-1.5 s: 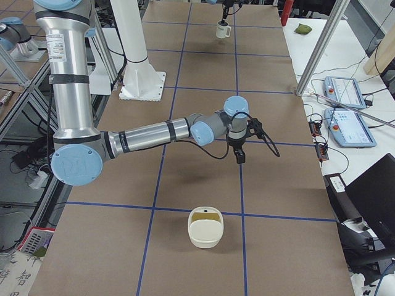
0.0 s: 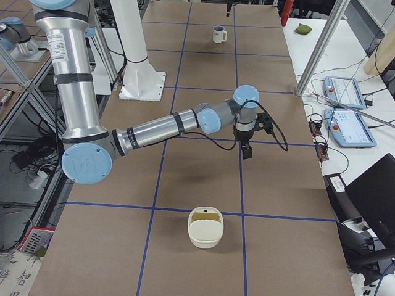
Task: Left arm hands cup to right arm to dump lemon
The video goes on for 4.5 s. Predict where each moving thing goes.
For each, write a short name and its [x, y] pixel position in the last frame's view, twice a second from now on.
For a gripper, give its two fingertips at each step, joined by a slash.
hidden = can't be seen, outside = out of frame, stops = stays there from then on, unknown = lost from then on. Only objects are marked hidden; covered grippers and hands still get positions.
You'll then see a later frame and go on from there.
robot's left gripper: [228, 14]/[227, 18] outside/[232, 4] outside outside outside outside outside/[231, 0] outside/[231, 1] outside outside
robot's right gripper: [239, 141]/[245, 158] [240, 144]/[246, 162] [226, 160]/[229, 179] [229, 158]/[231, 177] [230, 156]/[233, 175] [228, 157]/[231, 177] [222, 165]/[224, 184] [218, 170]/[218, 190] [216, 174]/[215, 194] [216, 173]/[215, 194]

